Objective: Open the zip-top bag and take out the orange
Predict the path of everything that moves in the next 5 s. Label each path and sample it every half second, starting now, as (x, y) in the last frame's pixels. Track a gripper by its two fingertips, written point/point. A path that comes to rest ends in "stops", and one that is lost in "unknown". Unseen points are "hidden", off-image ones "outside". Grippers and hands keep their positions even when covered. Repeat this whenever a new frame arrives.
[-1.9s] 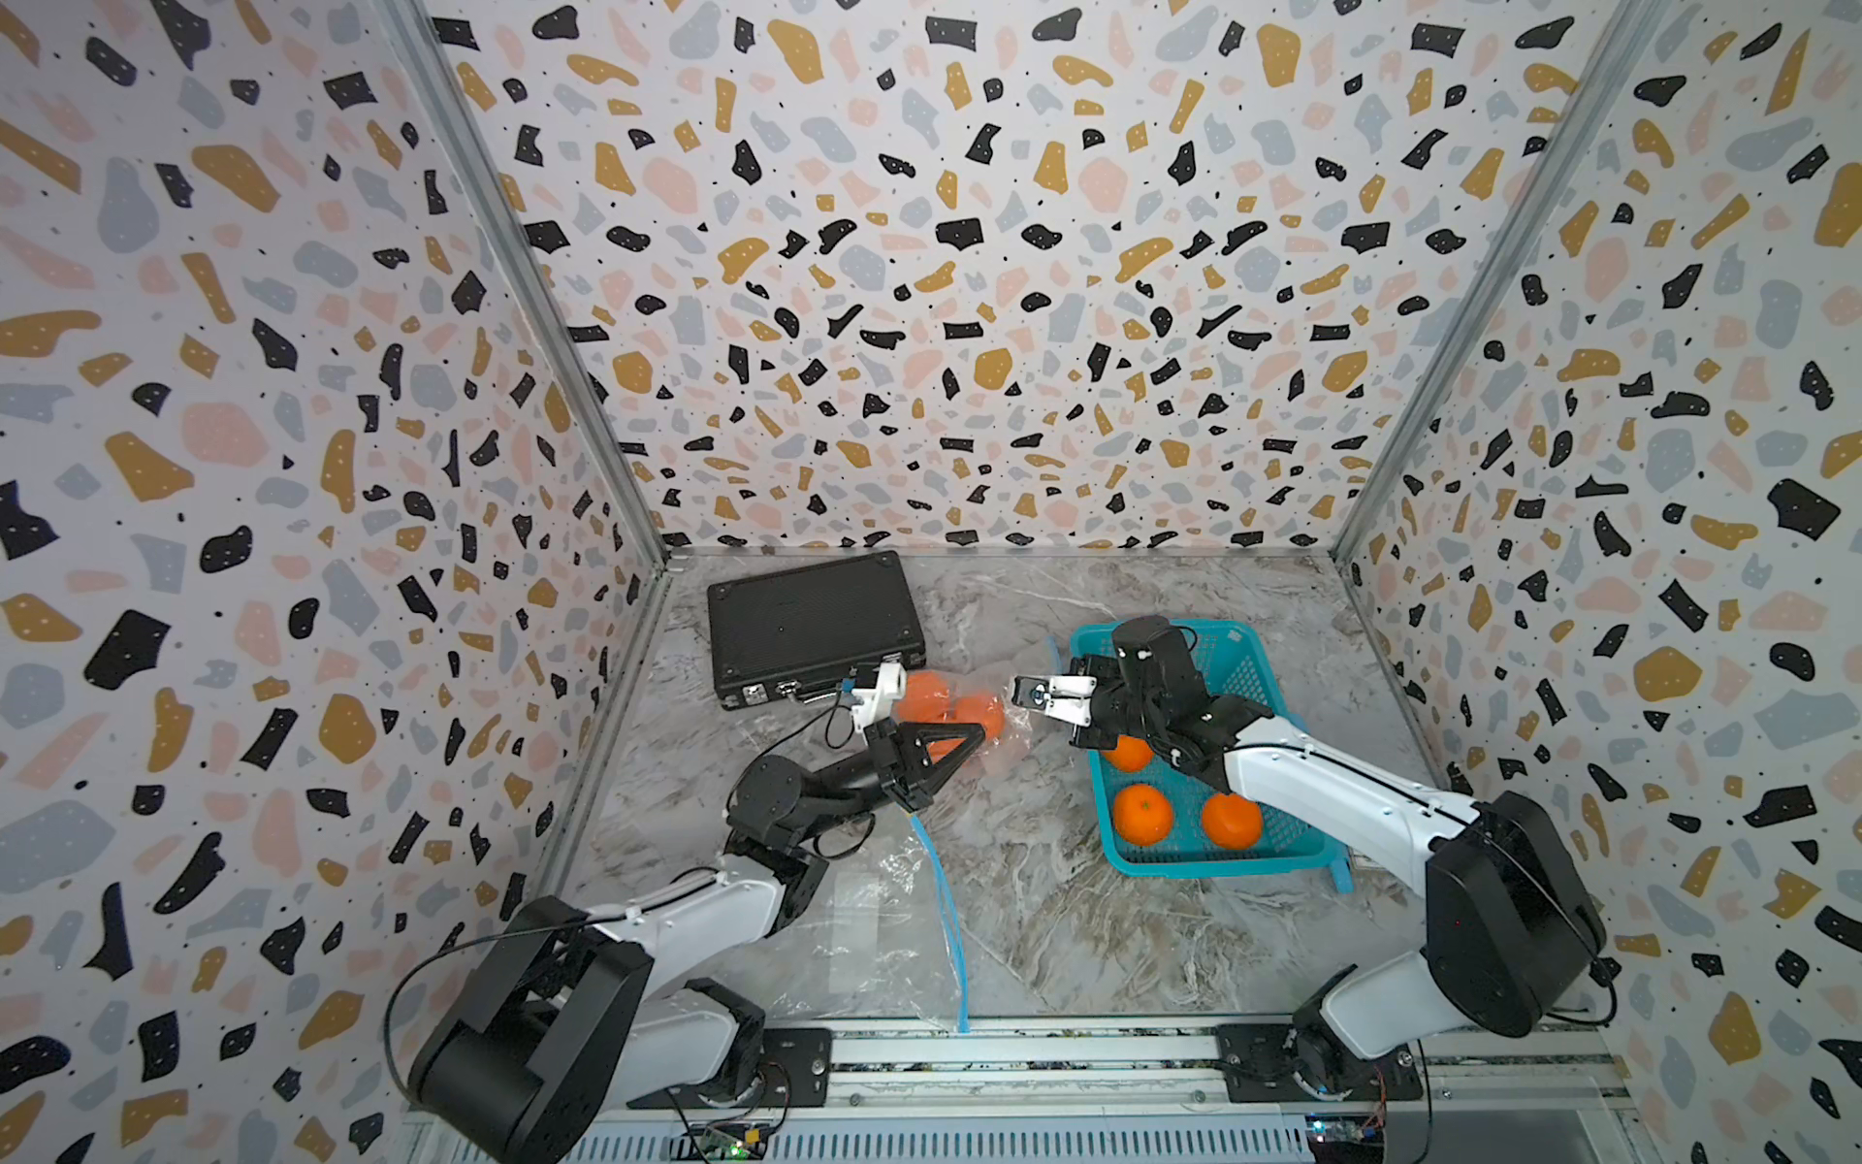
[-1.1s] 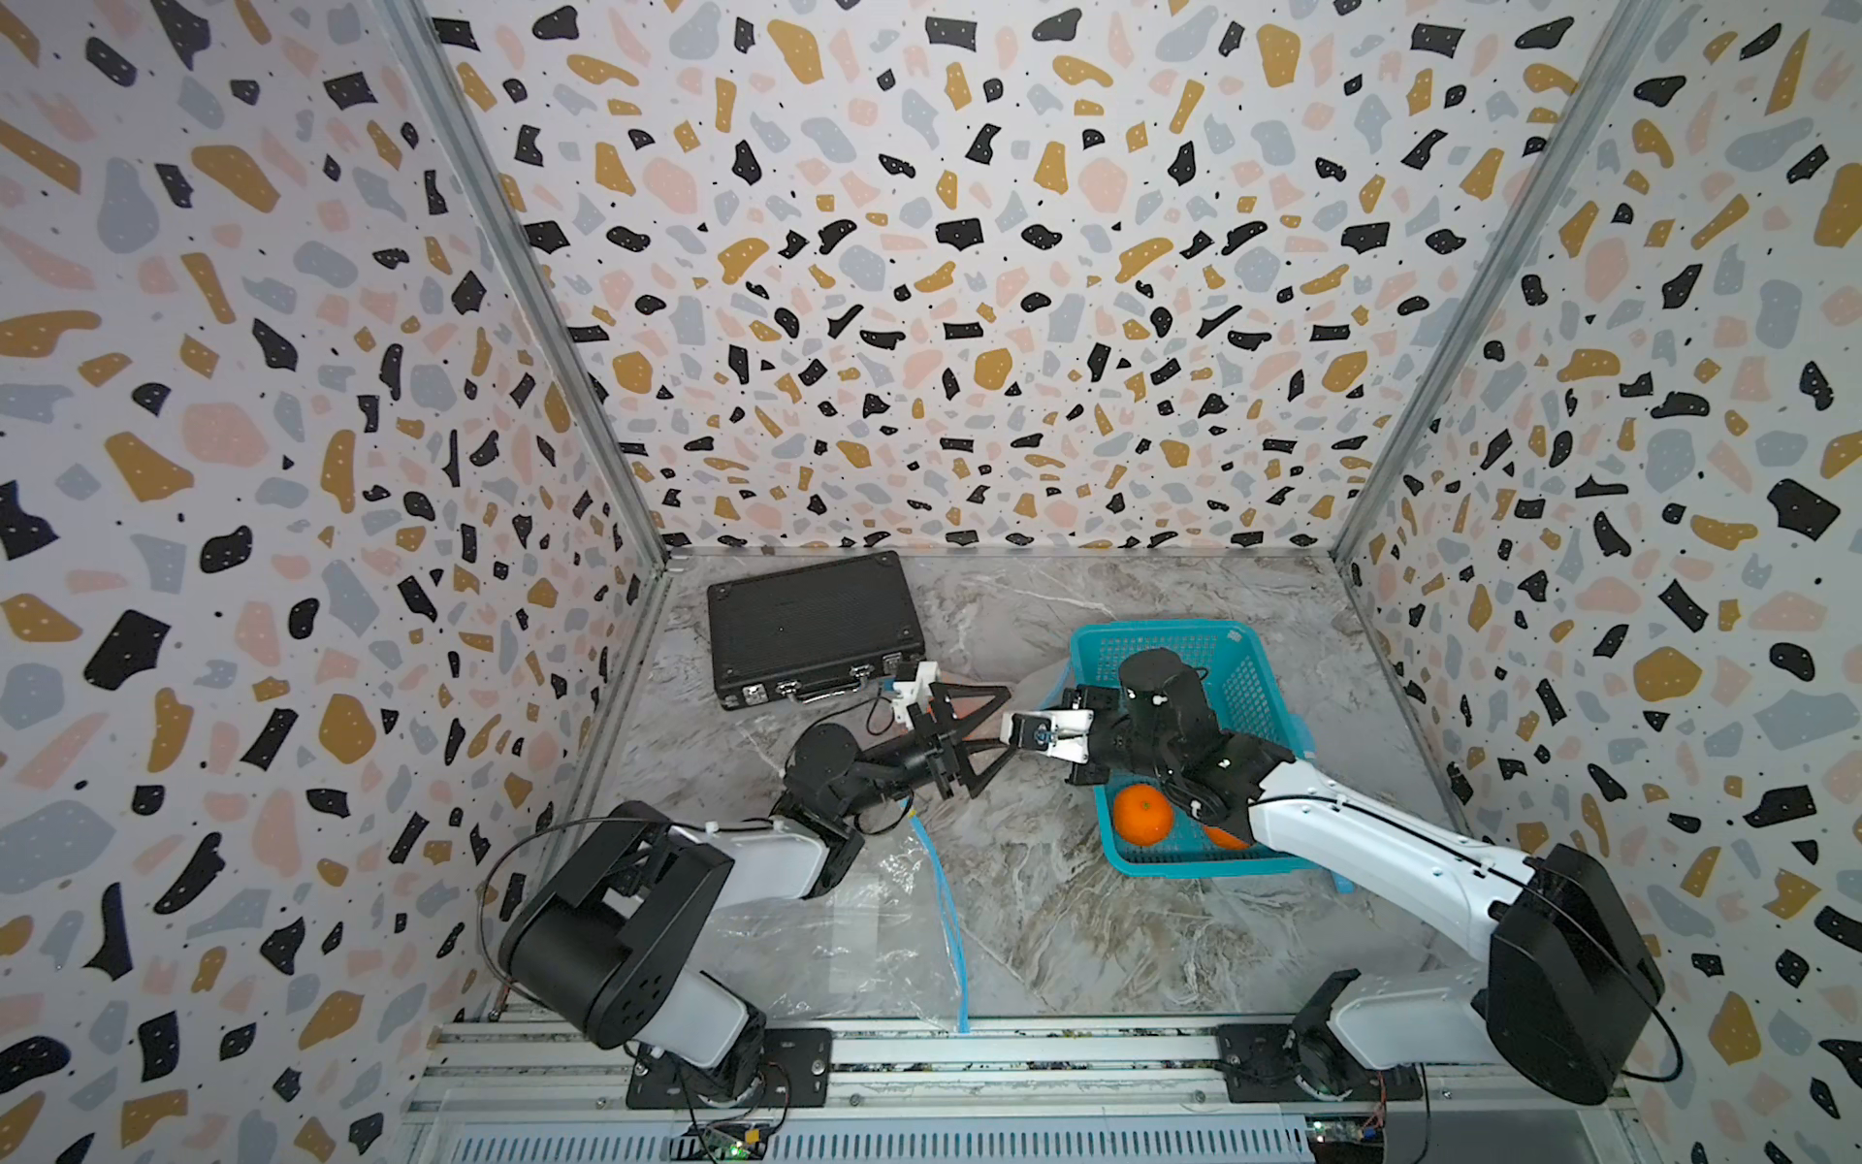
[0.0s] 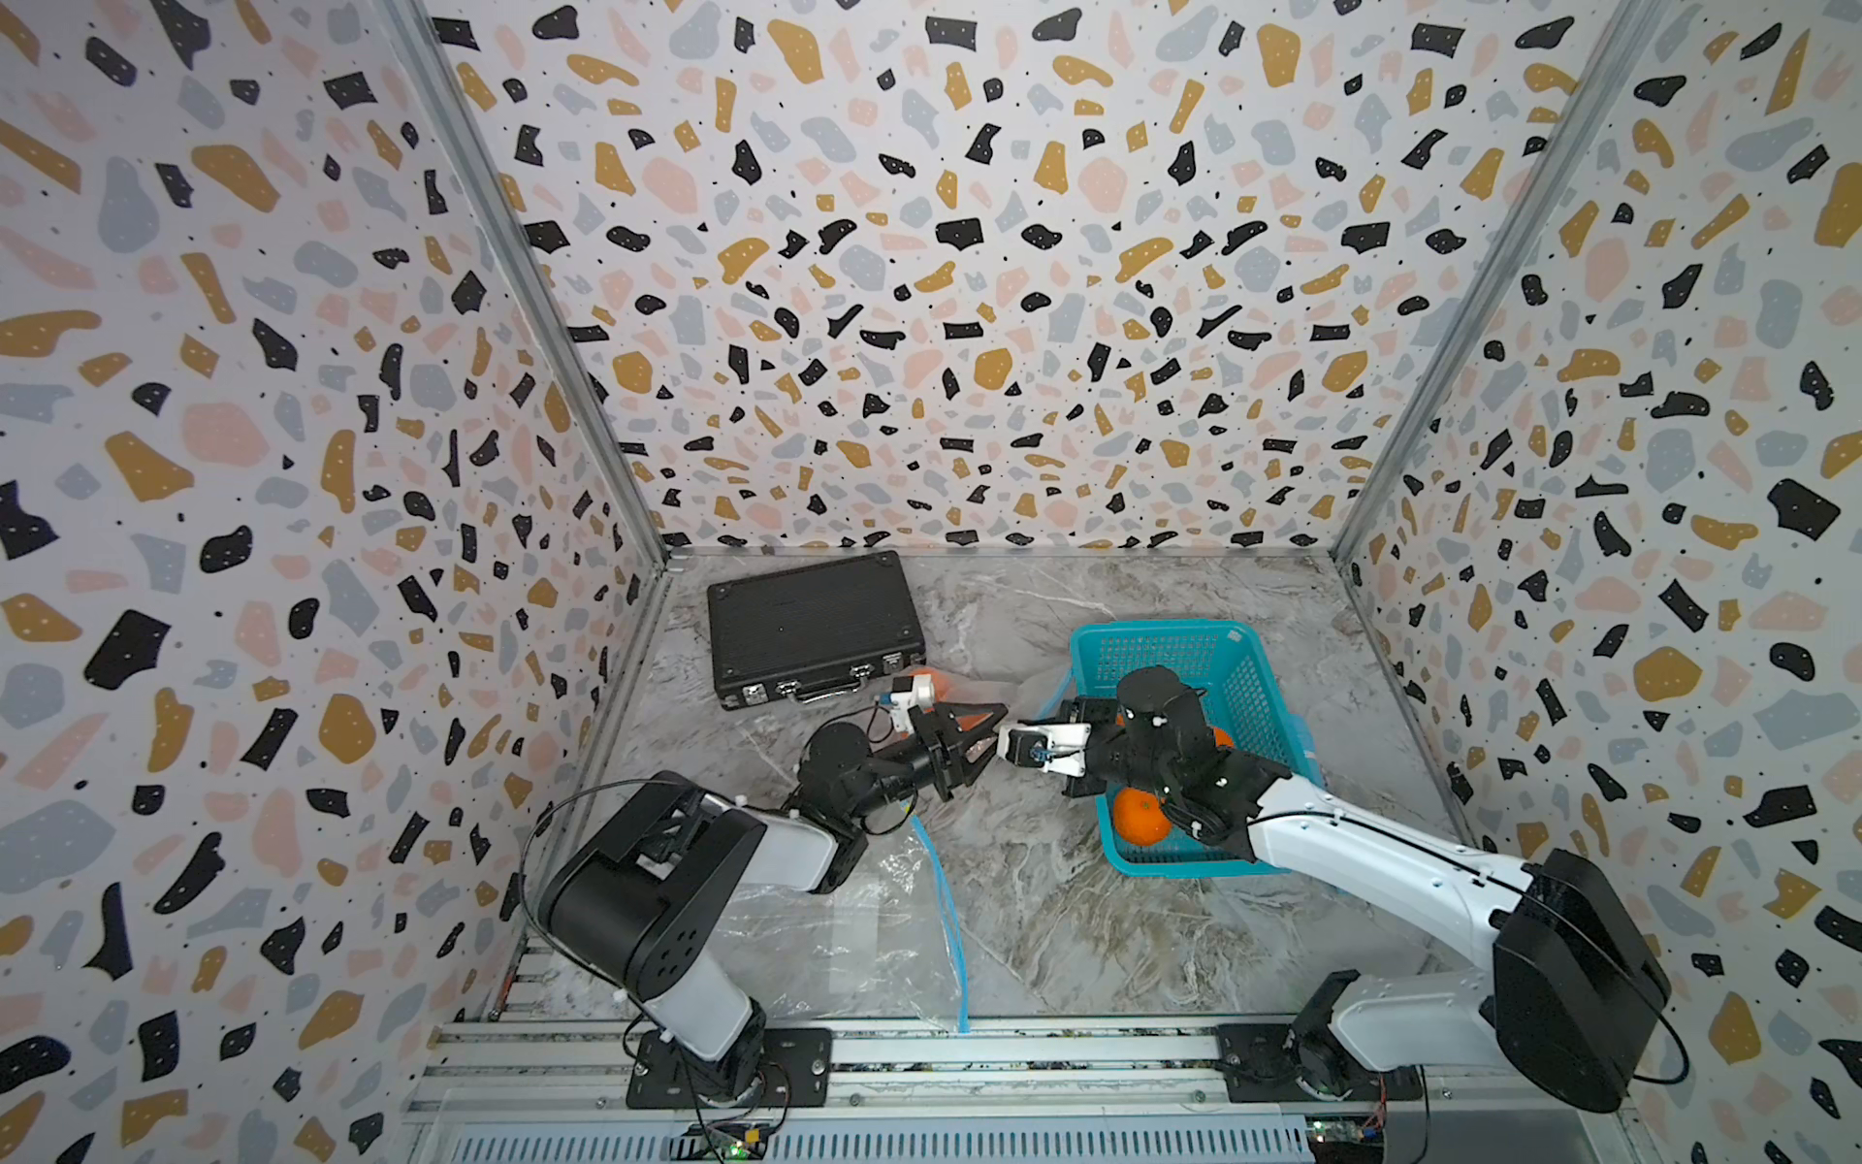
robot's left gripper: (1008, 731)/(1005, 711) (1006, 721)/(1006, 719) (979, 713)/(978, 711) (955, 712)/(955, 710) (963, 727)/(955, 691) (983, 753)/(970, 696) (989, 757)/(970, 692) (999, 740)/(993, 715) (992, 710)/(992, 708) (978, 713)/(977, 711) (933, 722)/(932, 720)
robot's right gripper: (1021, 731)/(1022, 724) (1020, 721)/(1021, 714) (1005, 703)/(1006, 696) (1015, 671)/(1016, 664) (1016, 675)/(1018, 669) (1018, 698)/(1020, 692) (1012, 724)/(1014, 718) (1018, 728)/(1020, 721) (1014, 707)/(1016, 701) (1012, 686)/(1014, 679) (1015, 635)/(1017, 629)

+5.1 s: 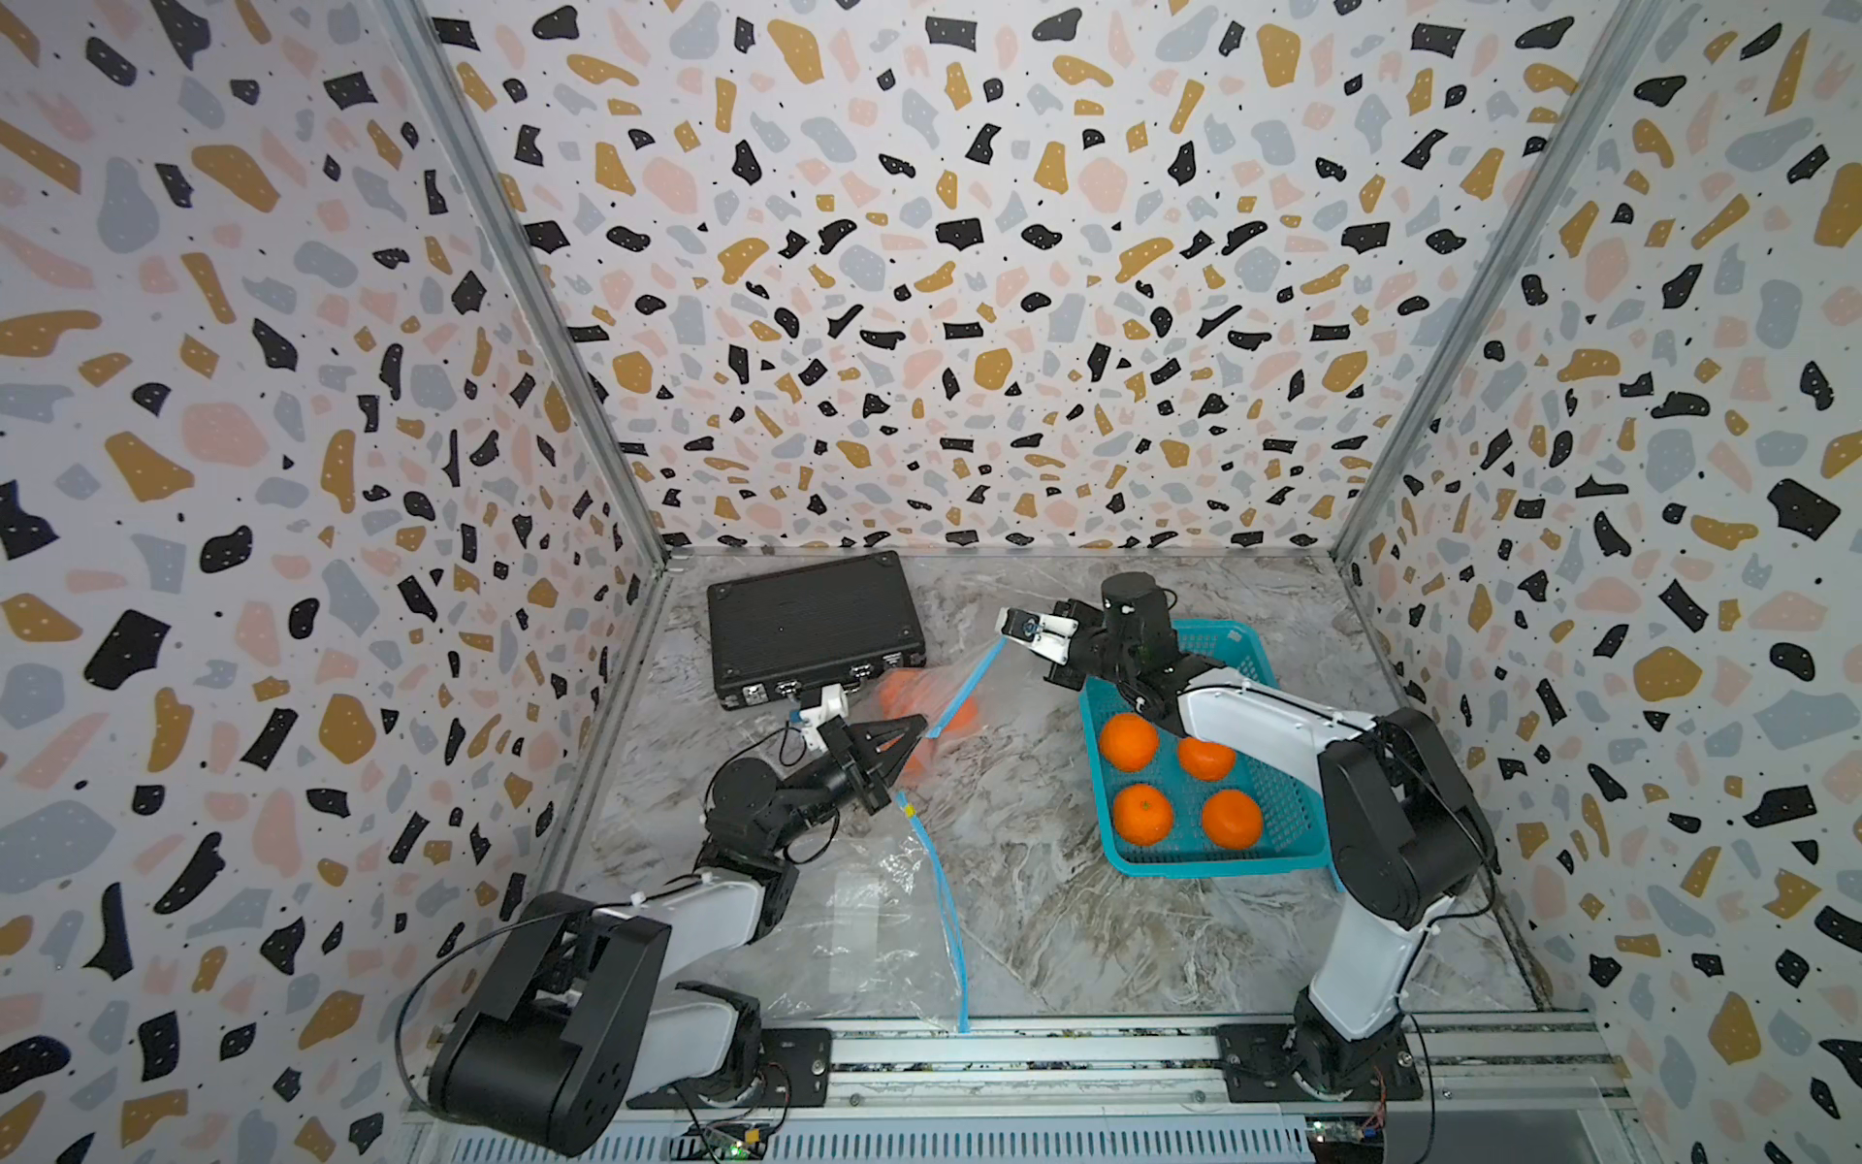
clear zip-top bag with blue zipper: (949, 690) (954, 690) (954, 694) (950, 709) (949, 719) (949, 721) (947, 723) (945, 726) (941, 726) stops
robot's left gripper: (924, 725)/(924, 723) (935, 737)/(933, 725) (877, 695)/(910, 681) (957, 674)/(995, 693) (981, 689)/(1008, 707) (999, 694)/(1002, 695) (974, 682)/(977, 683) (983, 672)/(986, 672) (973, 670)/(976, 671) (954, 661)/(956, 661) (906, 662)/(908, 662)
robot's right gripper: (1022, 630)/(1025, 623) (1032, 618)/(1035, 613) (1033, 633)/(1037, 628) (1031, 657)/(1033, 652) (1033, 675)/(1035, 669) (1035, 679)/(1037, 673) (1016, 679)/(1042, 648) (981, 667)/(1003, 655) (974, 674)/(992, 668) (977, 683)/(981, 682) (1001, 689)/(1012, 685)

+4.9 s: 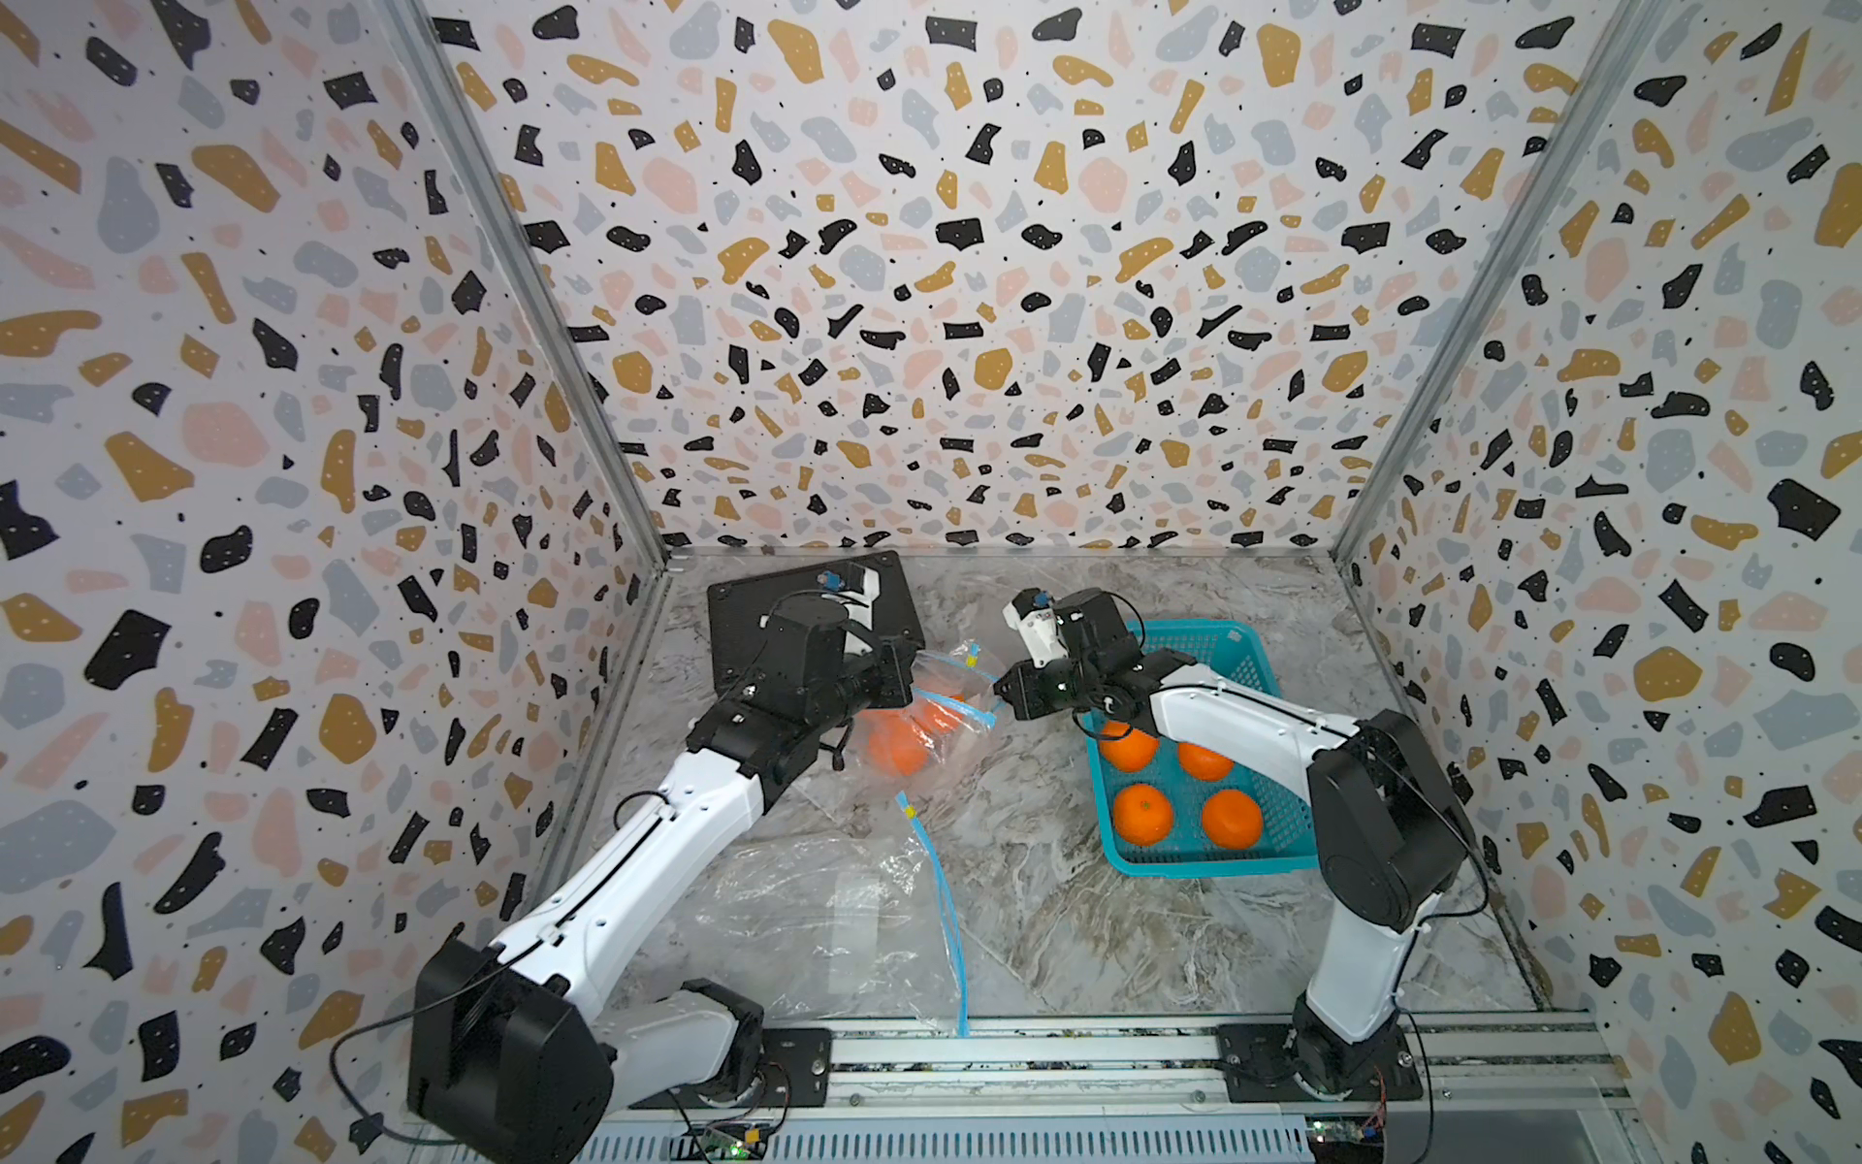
orange: (905, 719) (907, 722) (906, 725) (900, 717) (904, 703) (910, 690) (916, 680) (919, 678) (923, 678) (920, 687) (916, 695)
robot's left gripper: (908, 648)/(911, 648) (921, 668)/(924, 667) (943, 674)/(945, 674) (927, 666)/(938, 664) (864, 669)/(901, 655) (893, 669)/(918, 662) (887, 679)/(907, 673) (892, 679)/(909, 673) (898, 683)/(903, 682) (894, 699)/(897, 698) (889, 724)/(892, 723)
robot's right gripper: (1000, 687)/(1004, 686) (995, 669)/(1012, 658) (928, 711)/(935, 705) (938, 722)/(957, 711) (938, 734)/(968, 720) (927, 720)/(965, 708) (945, 711)/(984, 698) (942, 721)/(981, 703) (956, 721)/(993, 704) (954, 741)/(992, 721) (956, 763)/(993, 740)

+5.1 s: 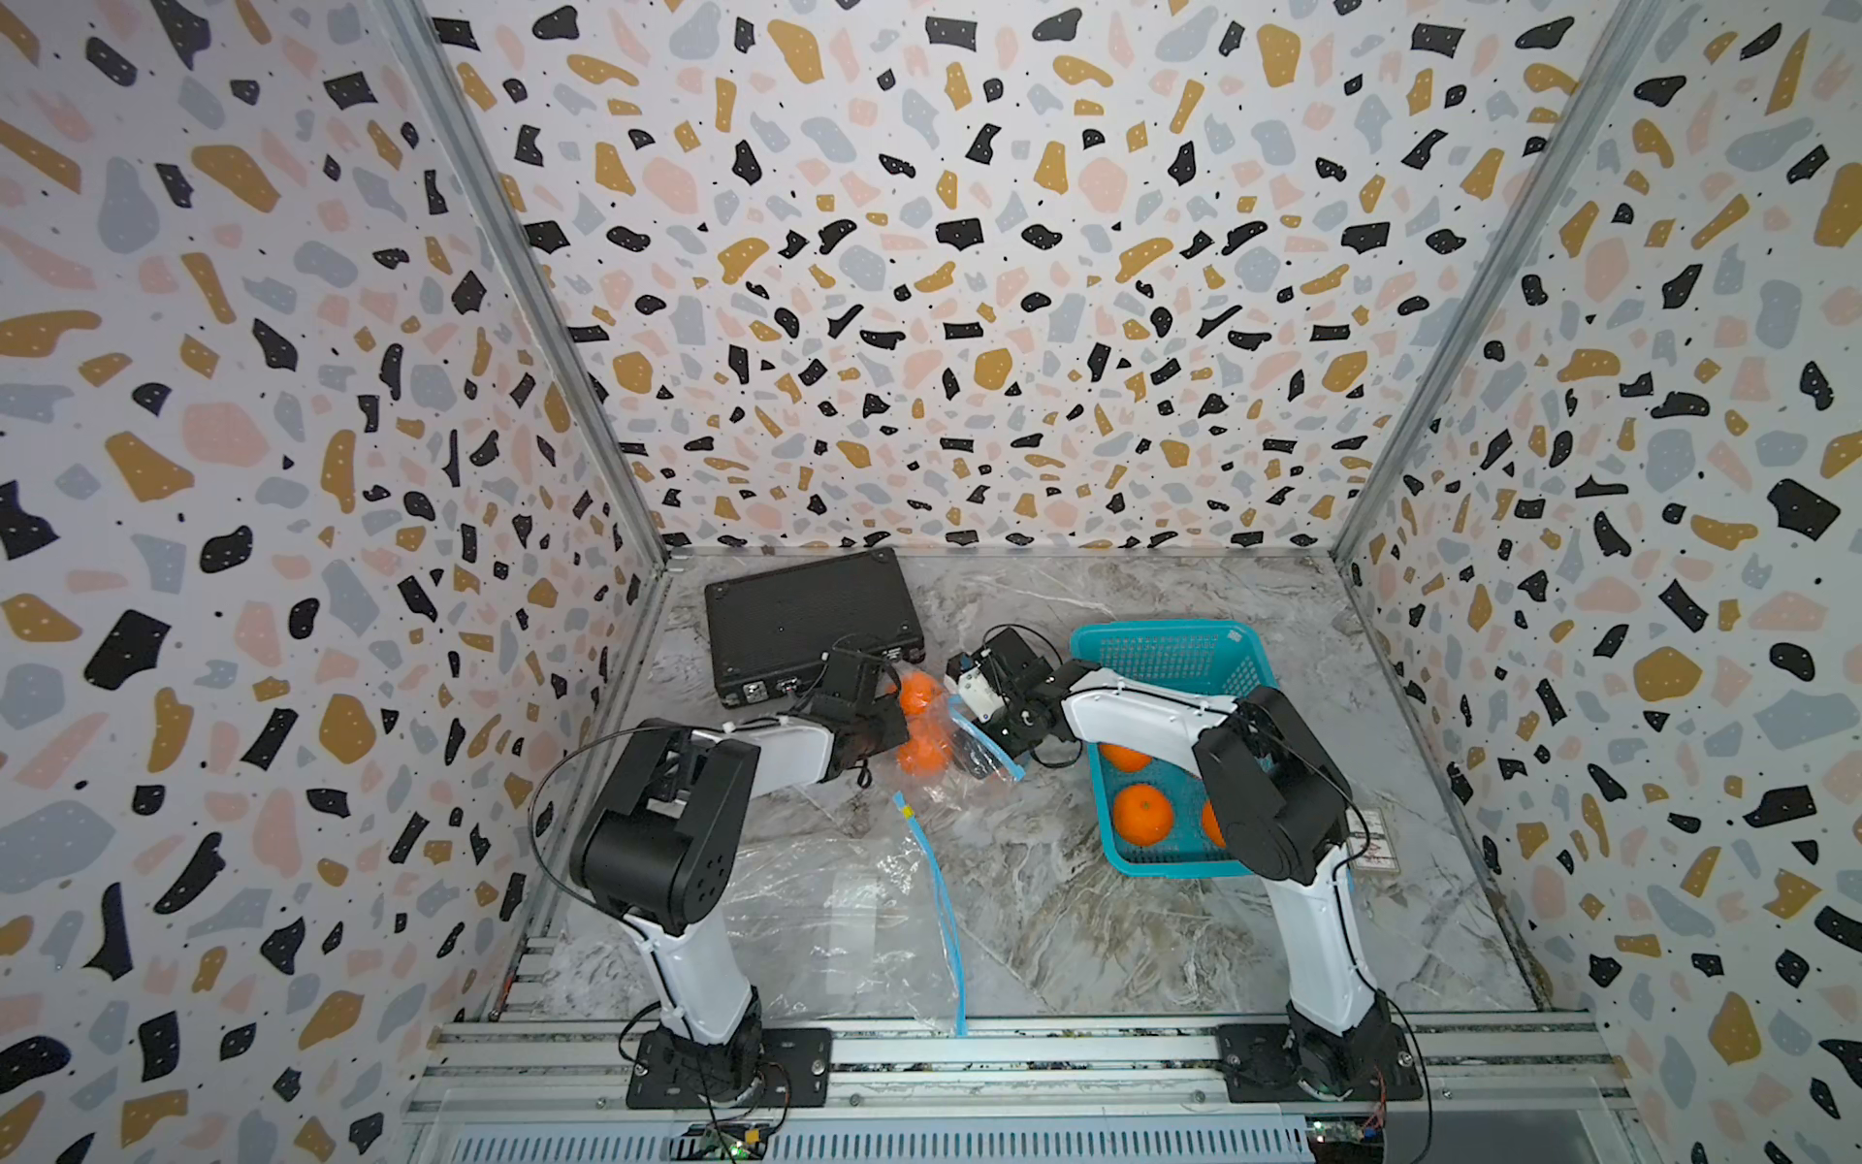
clear zip-top bag with blue zipper: (949, 725) (952, 723) (964, 730) (976, 740) (980, 746) (969, 743) (963, 743) stops
orange: (949, 730) (1007, 703) hidden (1135, 695) (1133, 692) hidden hidden hidden hidden hidden (1157, 690)
robot's right gripper: (960, 760)/(994, 739) (980, 710)/(1016, 693) (1108, 657)/(1152, 653) (1120, 688)/(1161, 691) (1098, 676)/(1159, 678) (1045, 714)/(1079, 697) (1004, 740)/(1018, 733) (1015, 745)/(1027, 739) (1013, 736)/(1023, 731) (978, 757)/(985, 753) (940, 769)/(966, 755)

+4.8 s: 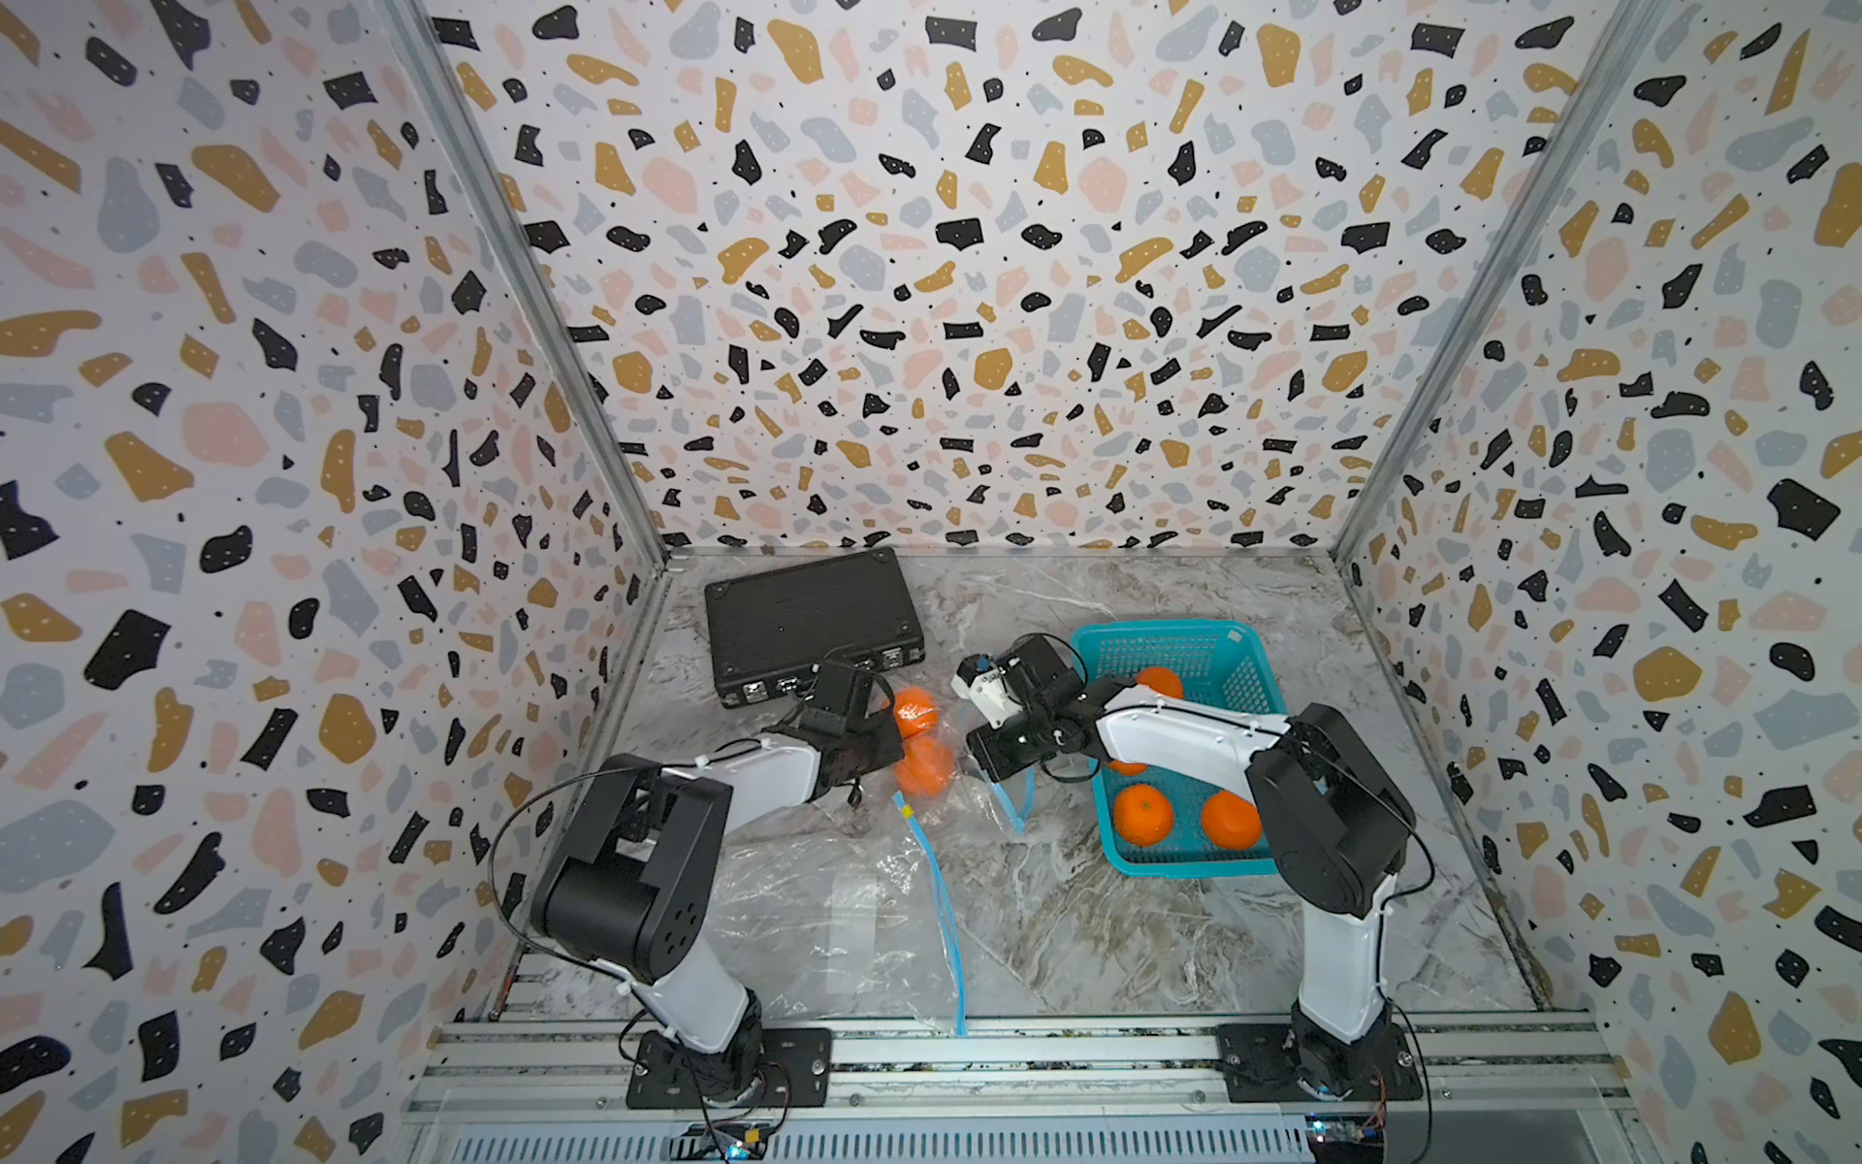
orange: (922, 768) (924, 772) (923, 777) (921, 781) (944, 773) (999, 748) (1092, 702) (1175, 671) (1207, 691) stops
robot's right gripper: (956, 767)/(974, 758) (918, 762)/(949, 745) (920, 782)/(955, 763) (905, 801)/(943, 779) (933, 793)/(971, 770) (975, 766)/(1015, 745) (1035, 707)/(1079, 690) (1161, 666)/(1213, 668) (1187, 680)/(1238, 685) (1176, 680)/(1240, 688) (1097, 649)/(1150, 640)

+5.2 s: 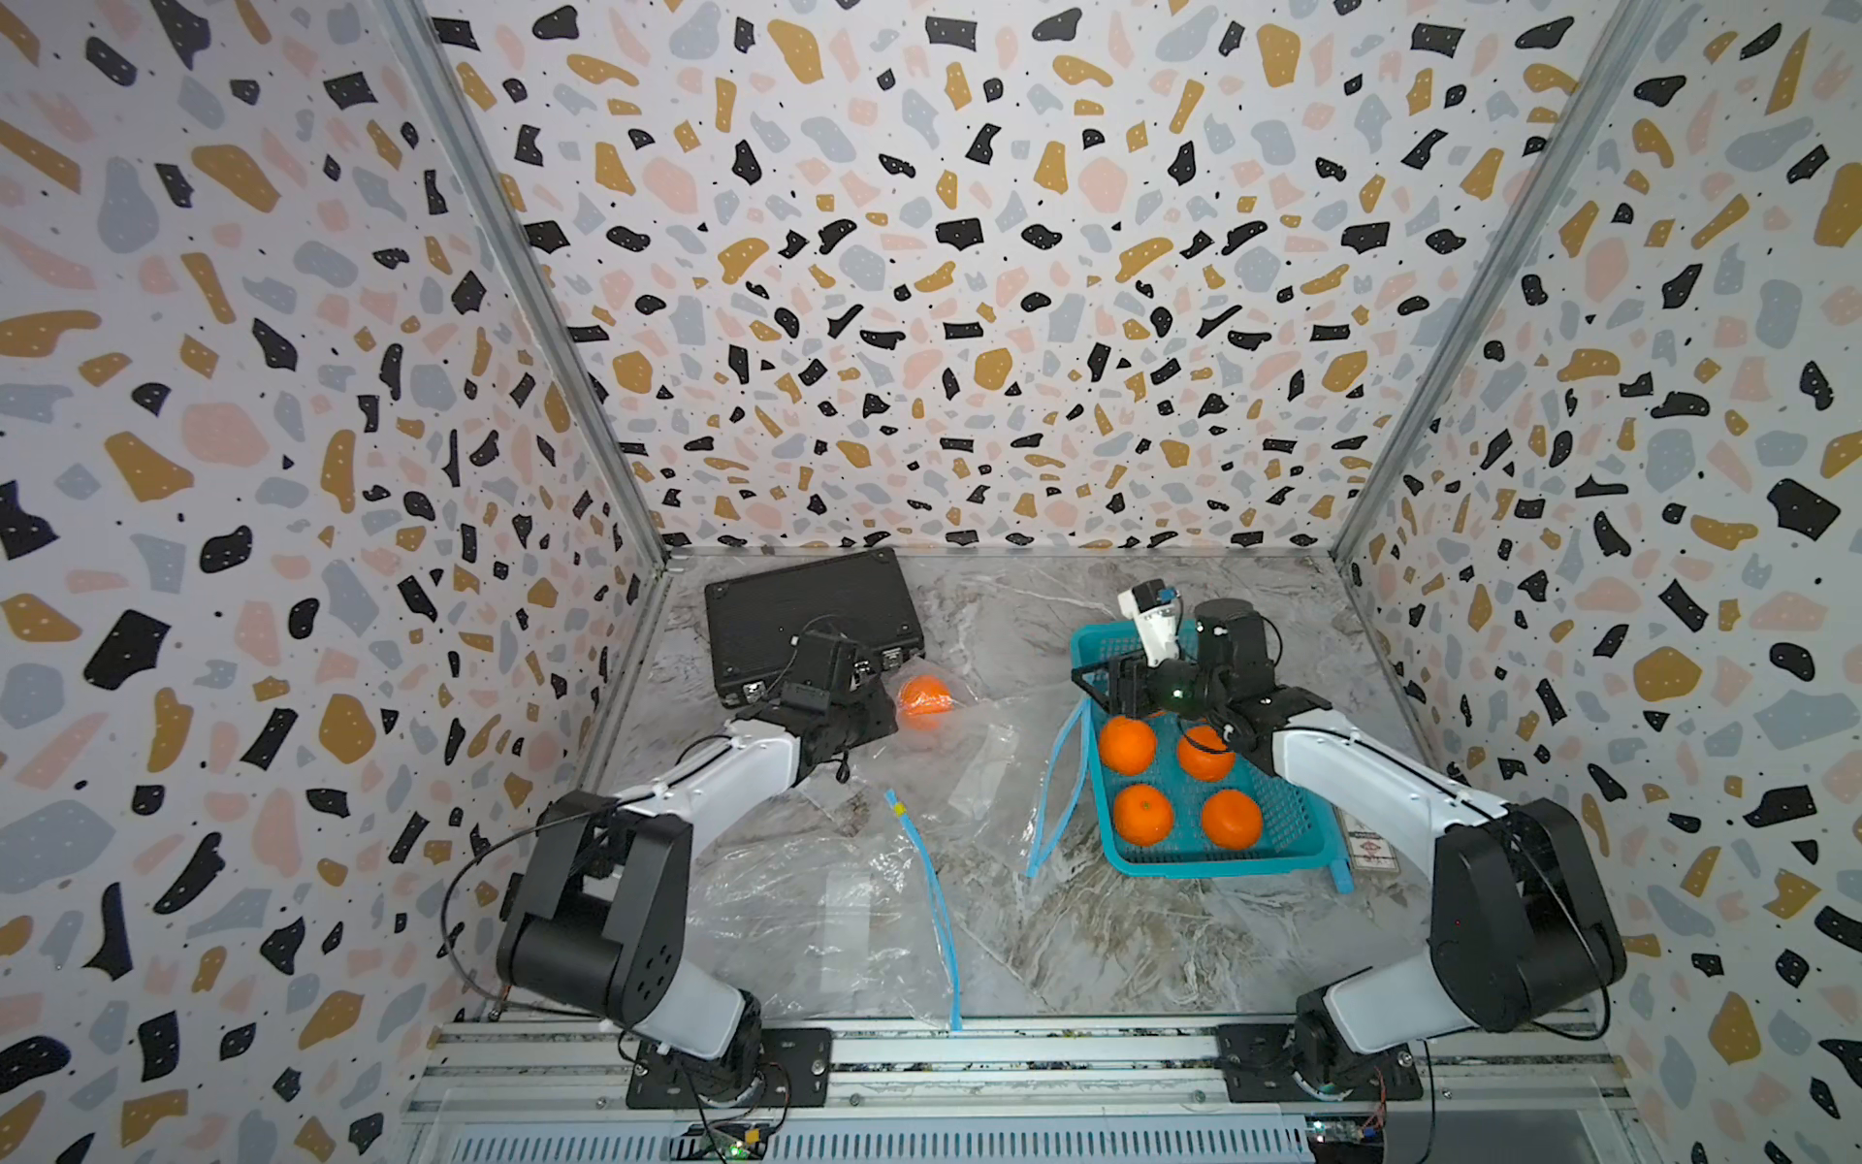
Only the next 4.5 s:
clear zip-top bag with blue zipper: (986, 754) (984, 754) (976, 746) (967, 743) (959, 745) (952, 747) (946, 745) (937, 730) (934, 730) (943, 748)
orange: (922, 701) (922, 699) (930, 702) (930, 710) (925, 720) (919, 729) (913, 733) (916, 716) (919, 719) (922, 748)
teal plastic basket: (1202, 748) (1202, 748) (1200, 748) (1193, 744) (1183, 737) (1173, 730) stops
orange: (1143, 815) (1143, 815) (1141, 815) (1135, 810) (1126, 802) (1118, 795) stops
orange: (1231, 821) hidden (1228, 821) (1218, 817) (1203, 811) (1187, 805) stops
robot's left gripper: (863, 719)/(896, 707) (879, 671)/(908, 663) (895, 676)/(919, 670) (905, 693)/(916, 691) (903, 698)/(914, 695) (890, 710)/(893, 710) (882, 729)/(885, 728) (892, 732)/(895, 731) (881, 737)/(883, 736) (858, 742)/(860, 741)
robot's right gripper: (1072, 675)/(1102, 666) (1066, 765)/(1072, 761) (1025, 760)/(1032, 755) (975, 727)/(989, 717) (988, 733)/(1004, 723) (954, 745)/(970, 734) (929, 763)/(961, 739) (905, 746)/(940, 716) (912, 738)/(949, 713) (949, 765)/(986, 736)

